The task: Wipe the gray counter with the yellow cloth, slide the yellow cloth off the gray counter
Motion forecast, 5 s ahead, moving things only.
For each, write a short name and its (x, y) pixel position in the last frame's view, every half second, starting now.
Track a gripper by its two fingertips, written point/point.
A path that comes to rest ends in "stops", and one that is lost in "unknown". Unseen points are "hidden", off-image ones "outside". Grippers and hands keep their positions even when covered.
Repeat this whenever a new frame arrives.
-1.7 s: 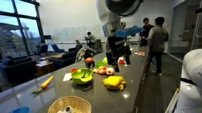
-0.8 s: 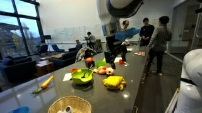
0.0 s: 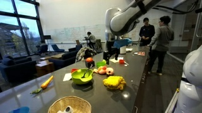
yellow cloth: (115, 83) (115, 83) (115, 83) (115, 83) (115, 83) (115, 83) (115, 83) (115, 83) (114, 83) (114, 82) (121, 81)
gripper: (116, 61)/(108, 65) (114, 63)/(107, 67) (115, 67)/(108, 71) (115, 71)/(108, 75) (115, 74)/(108, 79) (116, 78)/(109, 83) (119, 79)/(112, 84) (117, 81)/(112, 84) (114, 82)/(113, 83) (115, 80)/(115, 80) (125, 80)/(124, 80)

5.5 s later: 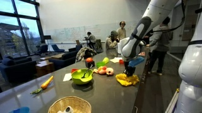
yellow cloth: (127, 79) (129, 78) (129, 75) (129, 73) (130, 72) (130, 72) (128, 72) (122, 73) (118, 75) (114, 77) (110, 81)
gripper: (131, 79)/(131, 79) (133, 76)/(132, 77) (131, 73)/(131, 74) (131, 71)/(130, 71) (131, 69)/(131, 69) (131, 69)/(130, 70) (126, 69)/(125, 69) (115, 69)/(115, 69) (110, 73)/(109, 73) (105, 76)/(105, 76) (102, 82)/(101, 82)

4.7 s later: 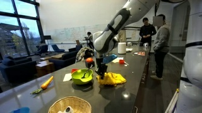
yellow cloth: (111, 79) (108, 83) (108, 84) (111, 82) (117, 80) (123, 78) (127, 77) stops
gripper: (103, 79)/(102, 79) (101, 85)/(100, 85) (100, 88)/(100, 89) (104, 85)/(104, 86) (114, 82)/(113, 82) (120, 80)/(120, 80) (124, 78)/(121, 79) (123, 77)/(120, 78) (114, 72)/(108, 75) (112, 74)/(106, 78) (118, 77)/(111, 81)

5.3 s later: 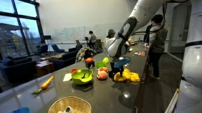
yellow cloth: (127, 76) (127, 77) (127, 77) (127, 77) (127, 77) (127, 76) (129, 75) (132, 72) (137, 71) (140, 71) (142, 72)
gripper: (120, 77)/(113, 81) (126, 76)/(119, 81) (128, 76)/(121, 81) (125, 78)/(122, 80) (123, 79)/(122, 79) (124, 79)/(123, 80) (127, 78)/(126, 78) (128, 75)/(128, 75) (133, 72)/(133, 72) (137, 71)/(137, 71) (141, 70)/(139, 70)

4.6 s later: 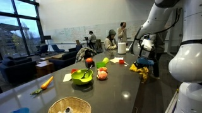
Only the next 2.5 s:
yellow cloth: (140, 71) (142, 72) (144, 74) hidden hidden hidden
gripper: (137, 70)/(137, 70) (141, 70)/(139, 70) (144, 70)/(138, 70) (142, 67)/(135, 67) (136, 62)/(130, 63) (134, 62)/(127, 63)

